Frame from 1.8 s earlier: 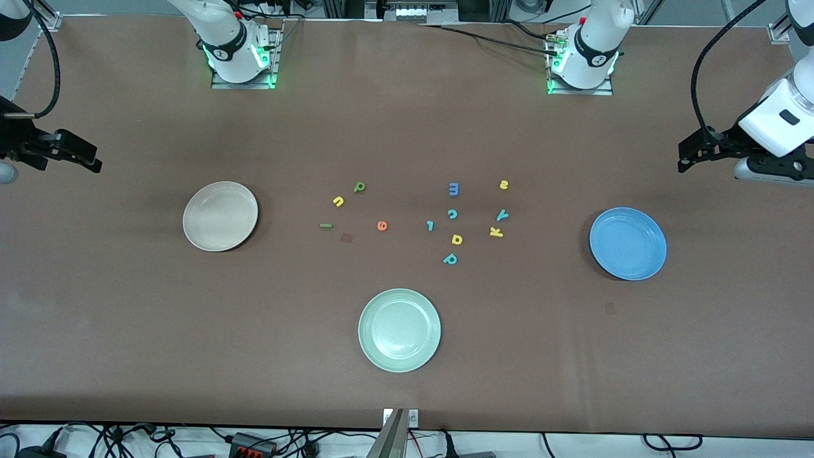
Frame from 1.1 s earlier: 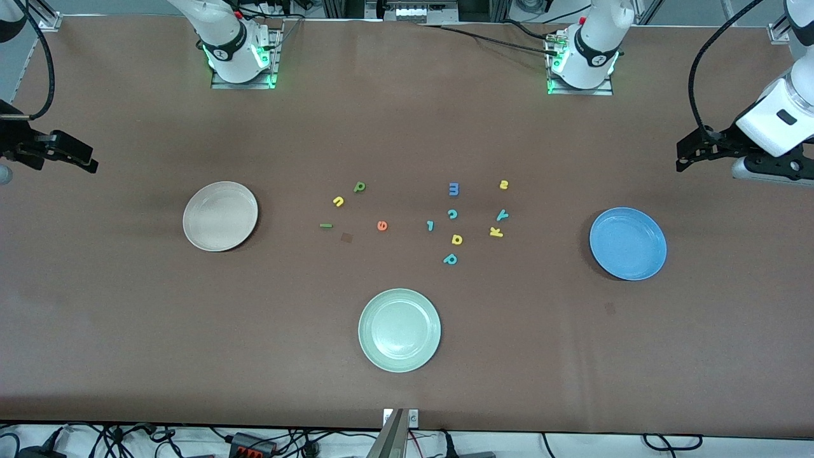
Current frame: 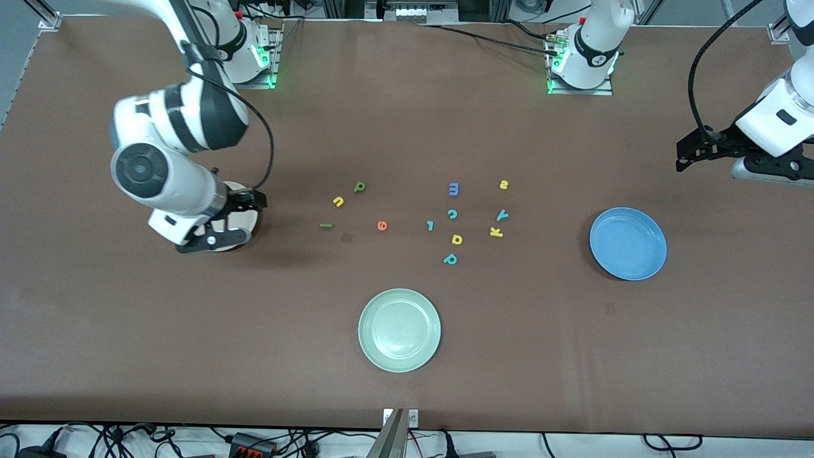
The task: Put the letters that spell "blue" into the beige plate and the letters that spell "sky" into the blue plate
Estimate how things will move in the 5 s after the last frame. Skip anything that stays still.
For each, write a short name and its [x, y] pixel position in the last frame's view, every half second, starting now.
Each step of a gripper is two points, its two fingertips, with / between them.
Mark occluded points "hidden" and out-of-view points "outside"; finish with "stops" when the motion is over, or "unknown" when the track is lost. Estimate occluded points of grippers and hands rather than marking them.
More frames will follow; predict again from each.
robot's left gripper: [678, 168]/[730, 174] [678, 168]/[730, 174] [651, 159]/[699, 168] [588, 179]/[628, 192] [542, 202]/[577, 217] [500, 208]/[529, 225] [482, 209]/[508, 227] [483, 219]/[503, 235] [488, 226]/[501, 236] [489, 227]/[500, 236] [518, 215]/[531, 225]
robot's right gripper: [215, 215]/[255, 207] [259, 221]/[295, 213] [270, 223]/[300, 203] [282, 232]/[302, 204] [316, 233]/[327, 209] [314, 238]/[320, 219] [318, 237]/[323, 223] [322, 231]/[323, 228] [294, 232]/[295, 229] [242, 220]/[243, 217] [213, 212]/[216, 209]

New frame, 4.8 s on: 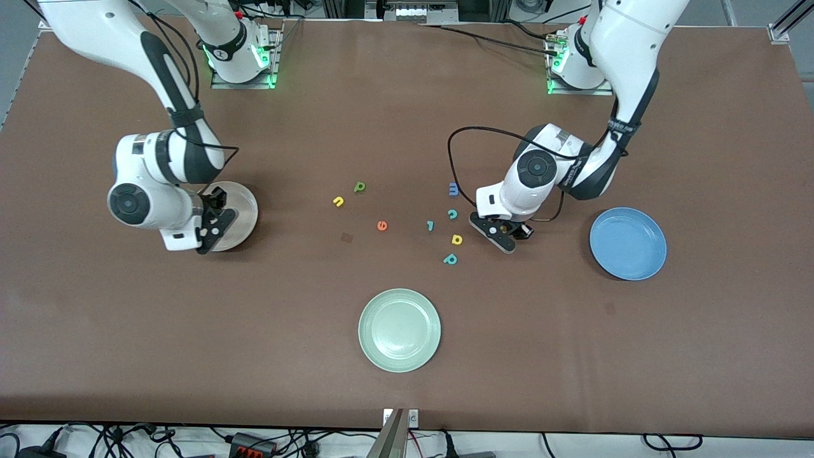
teal letter y: hidden hidden [502, 215] [502, 215] [502, 215] hidden hidden hidden hidden [547, 219] hidden
robot's left gripper: [494, 225]/[505, 234] [563, 217]/[578, 225] [603, 235]/[618, 240] [583, 230]/[613, 243] [512, 211]/[546, 220] [492, 204]/[521, 217] [493, 213]/[510, 221] [499, 217]/[506, 221] [555, 221]/[557, 221] [610, 230]/[614, 232] [561, 219]/[585, 227]
robot's right gripper: [219, 214]/[221, 212] [211, 220]/[222, 207] [231, 220]/[261, 202] [263, 207]/[297, 204] [312, 196]/[342, 206] [326, 195]/[351, 207] [332, 198]/[346, 206] [335, 203]/[342, 207] [304, 214]/[312, 218] [234, 217]/[243, 220] [228, 206]/[237, 209]

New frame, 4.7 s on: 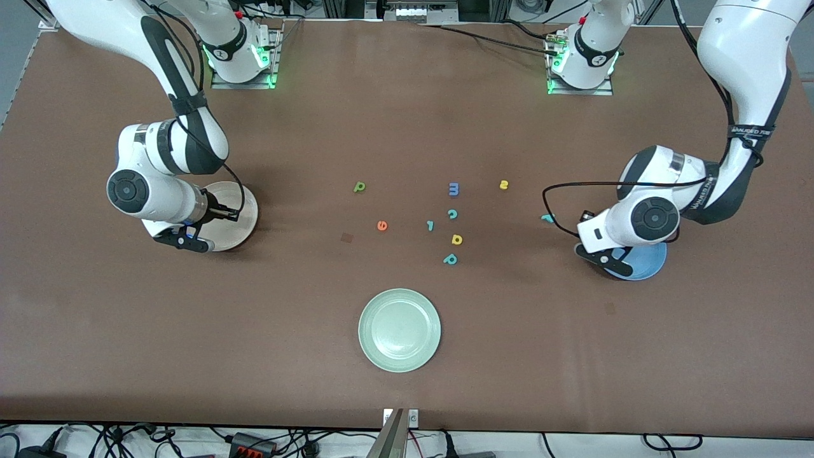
teal letter y: [547, 219] hidden hidden hidden hidden [558, 266] [557, 275] hidden hidden hidden hidden
robot's left gripper: [594, 227]/[604, 232] [542, 216]/[573, 222] [533, 212]/[562, 218] [542, 215]/[554, 218] [554, 219]/[566, 221] [601, 227]/[607, 228] [601, 234]/[616, 238] [544, 253]/[580, 260] [549, 272]/[583, 277] [546, 272]/[570, 276] [549, 275]/[564, 278]
robot's right gripper: [224, 213]/[233, 215] [224, 205]/[240, 209] [229, 203]/[264, 207] [298, 193]/[332, 194] [339, 189]/[364, 200] [350, 183]/[372, 194] [352, 184]/[367, 192] [352, 184]/[365, 192] [354, 186]/[363, 191] [355, 187]/[363, 191] [318, 205]/[327, 209]

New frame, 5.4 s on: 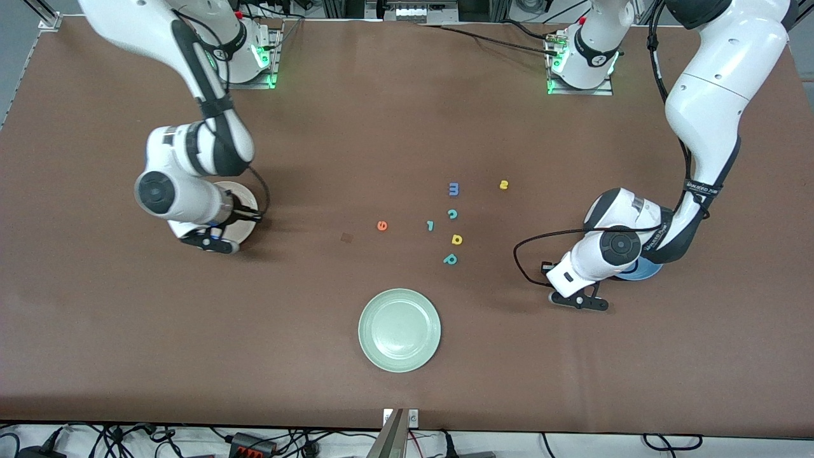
robot's left gripper: [552, 277]/[561, 278] [586, 277]/[596, 278] [635, 242]/[644, 244] [599, 221]/[630, 229] [515, 188]/[548, 193] [489, 184]/[520, 187] [492, 186]/[510, 187] [499, 187]/[507, 188] [506, 193]/[514, 194] [567, 217]/[576, 220] [609, 223]/[618, 225]
robot's right gripper: [248, 214]/[257, 216] [211, 207]/[222, 208] [211, 212]/[243, 214] [283, 226]/[317, 223] [327, 234]/[360, 235] [358, 229]/[385, 233] [366, 225]/[390, 229] [368, 223]/[391, 227] [373, 225]/[389, 227] [372, 229]/[382, 230] [323, 236]/[333, 237]

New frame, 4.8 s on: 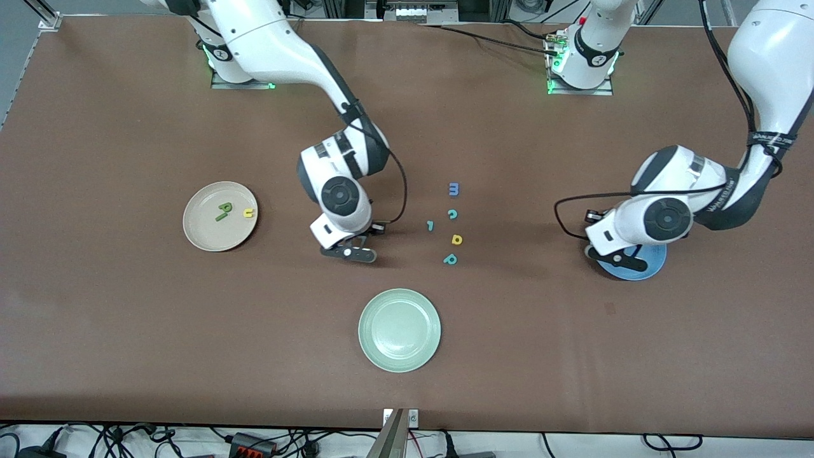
robot's left gripper: [598, 222]/[607, 224] [608, 224]/[624, 228] [618, 233]/[658, 243] [633, 234]/[679, 242] [650, 216]/[698, 221] [668, 211]/[719, 211] [671, 192]/[720, 194] [665, 178]/[716, 181] [656, 172]/[707, 176] [664, 174]/[716, 177] [665, 180]/[717, 183]
robot's right gripper: [357, 231]/[367, 232] [271, 230]/[282, 230] [223, 204]/[233, 204] [219, 200]/[229, 200] [214, 204]/[242, 203] [155, 193]/[195, 192] [129, 196]/[171, 197] [107, 216]/[151, 216] [26, 198]/[78, 199] [24, 191]/[77, 192] [36, 170]/[86, 172]

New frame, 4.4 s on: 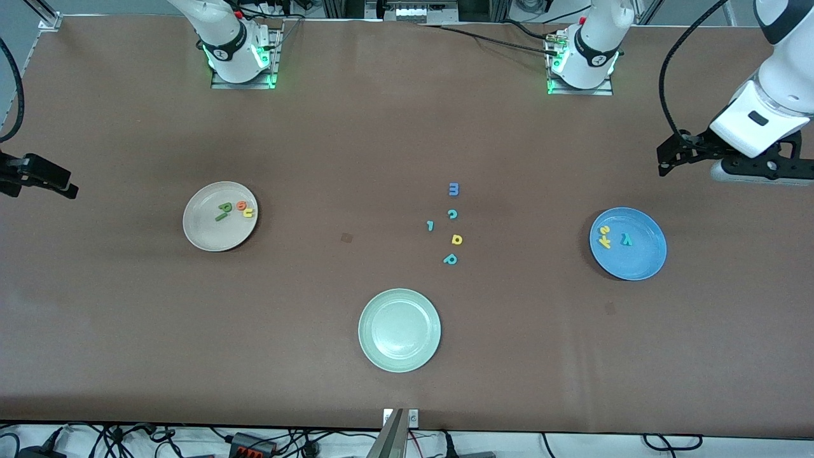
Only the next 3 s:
robot's right gripper: [22, 193]/[74, 194] [33, 171]/[84, 173] [44, 166]/[94, 167] [44, 161]/[94, 163] [40, 158]/[91, 159] [38, 157]/[89, 158] [34, 155]/[84, 157]

